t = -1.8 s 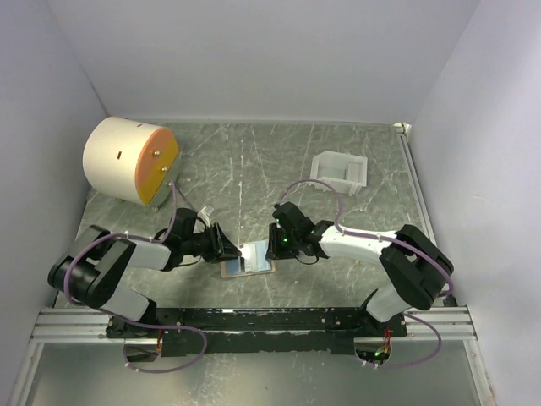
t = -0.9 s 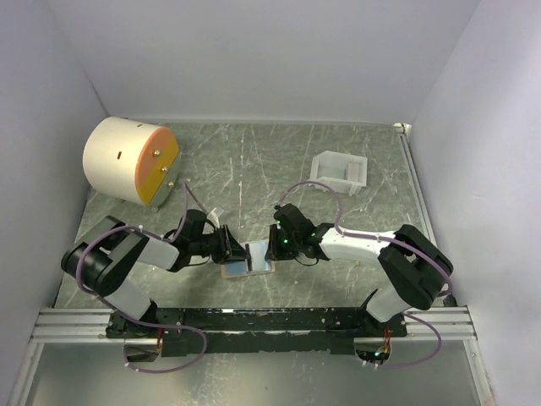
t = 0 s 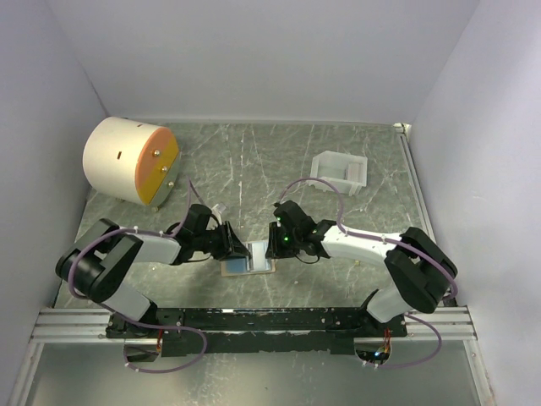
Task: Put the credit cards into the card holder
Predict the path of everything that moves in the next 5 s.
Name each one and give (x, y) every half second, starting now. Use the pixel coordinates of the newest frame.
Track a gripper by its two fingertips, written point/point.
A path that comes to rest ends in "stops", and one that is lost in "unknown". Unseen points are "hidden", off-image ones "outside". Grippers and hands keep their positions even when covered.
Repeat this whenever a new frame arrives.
robot's left gripper: (245, 256)/(250, 253) (250, 256)/(252, 254) (244, 254)/(253, 250) (241, 252)/(246, 251) (243, 253)/(243, 253) (247, 254)/(247, 254) (252, 255)/(252, 255) (248, 251)/(253, 250) (230, 235)/(250, 234) (215, 231)/(238, 232) (211, 234)/(235, 235)
robot's right gripper: (267, 256)/(272, 255) (265, 257)/(270, 257) (269, 247)/(277, 246) (270, 223)/(280, 223) (278, 210)/(286, 210) (283, 248)/(290, 247) (274, 250)/(280, 250) (274, 244)/(285, 244) (301, 180)/(317, 182) (332, 168)/(346, 169) (345, 173)/(357, 172)

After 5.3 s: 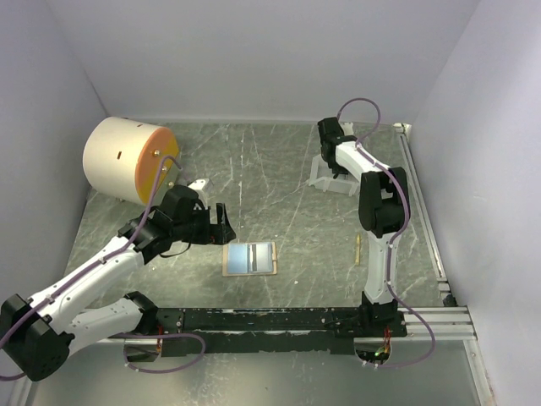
white credit card with black stripe: hidden hidden hidden hidden (317, 193) (294, 212) (263, 240) (258, 252) (256, 256) (254, 258) (253, 259)
robot's left gripper: (211, 234)/(234, 235) (211, 234)/(235, 235) (211, 234)/(235, 235) (212, 242)/(233, 241) (225, 252)/(225, 252) (227, 259)/(227, 259) (229, 262)/(229, 262) stops
robot's right gripper: (348, 173)/(358, 172) (350, 171)/(356, 170) (350, 169)/(354, 169) (348, 158)/(349, 158) (333, 171)/(334, 171) (293, 204)/(294, 204) (261, 234)/(262, 234) (259, 247)/(260, 247) (257, 251)/(258, 251) (256, 252)/(257, 252) (254, 254)/(255, 254)

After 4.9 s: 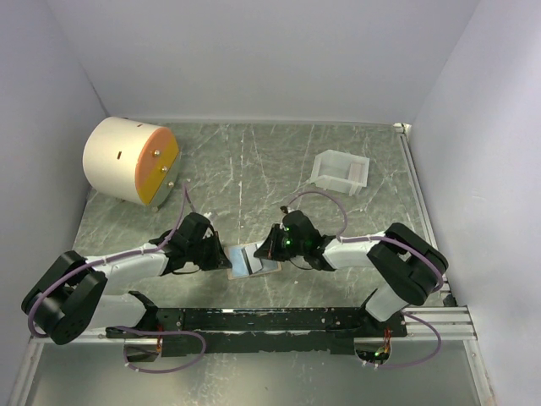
robot's right gripper: (255, 254)/(256, 255) (255, 253)/(256, 254) (257, 254)/(258, 255) (260, 254)/(260, 254) (259, 253)/(260, 253) (259, 255)/(259, 255) (257, 256)/(258, 256) (252, 255)/(256, 256) (249, 252)/(260, 253) (244, 257)/(255, 257) (241, 258)/(252, 259)

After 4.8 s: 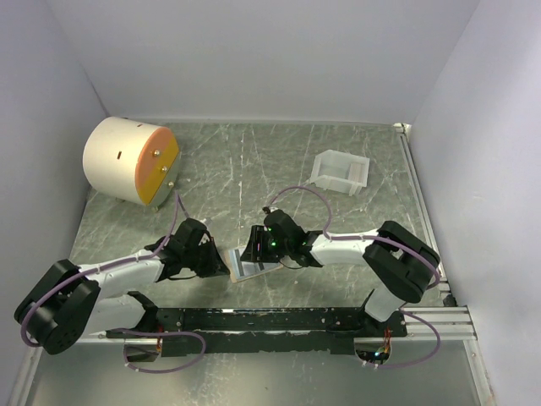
tan card holder with clear blue sleeves: (254, 261) (254, 261) (254, 261) (254, 261) (254, 261) (255, 260) (256, 259) (255, 258) (253, 257) (249, 256) (242, 256)
white credit card with black stripe: (267, 258) (267, 258) (267, 258) (267, 258) (267, 258) (267, 257) (266, 256) (265, 255) (263, 255) (258, 255) (253, 255)
white credit card with black stripe: (246, 261) (245, 262) (243, 262) (241, 263) (242, 263) (243, 261) (245, 258) hidden hidden hidden (229, 255)
robot's left gripper: (229, 271)/(229, 271) (229, 271)/(229, 271) (229, 271)/(229, 271) (229, 271)/(229, 271) (222, 265)/(235, 259) (223, 264)/(237, 258) (228, 261)/(237, 257) (231, 259)/(239, 255) (233, 254)/(235, 254) (228, 252)/(228, 252) (218, 251)/(218, 251)
robot's right gripper: (242, 258)/(253, 259) (243, 257)/(254, 258) (242, 259)/(250, 259) (241, 259)/(250, 258) (256, 247)/(269, 244) (265, 253)/(279, 250) (262, 259)/(275, 256) (259, 259)/(271, 258) (258, 259)/(270, 257) (246, 255)/(258, 252) (234, 258)/(247, 252)

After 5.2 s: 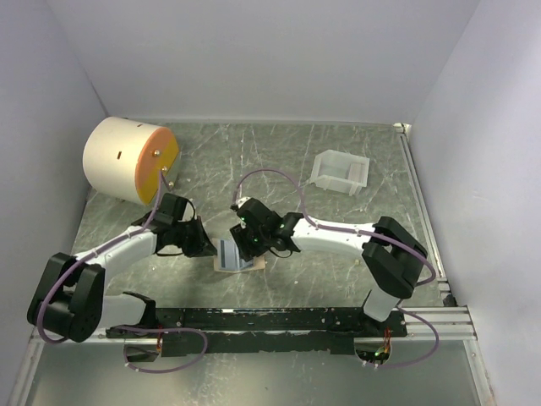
robot's right gripper: (241, 255)/(253, 247) (266, 252)/(273, 241) (259, 247)/(260, 238) (259, 255)/(259, 243) (257, 254)/(256, 247) (258, 246)/(259, 243) (259, 245)/(260, 243) (256, 242)/(257, 239) (252, 241)/(253, 238) (254, 240)/(257, 229) (255, 251)/(256, 241)

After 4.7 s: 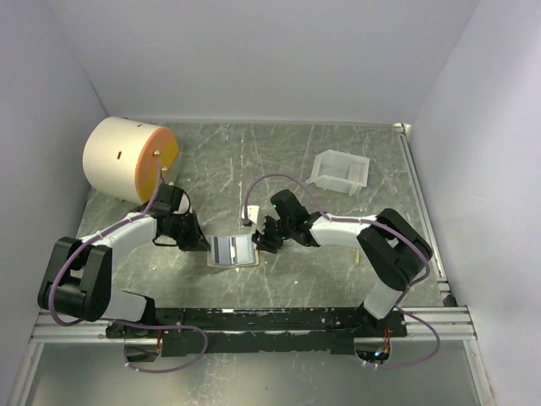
robot's right gripper: (257, 248)/(258, 238) (255, 251)/(256, 241) (253, 249)/(254, 239) (250, 246)/(250, 244) (253, 249)/(253, 248) (253, 248)/(253, 247) (254, 247)/(254, 245) (256, 239)/(256, 238) (248, 238)/(252, 231) (246, 227)/(252, 225) (241, 242)/(245, 240)

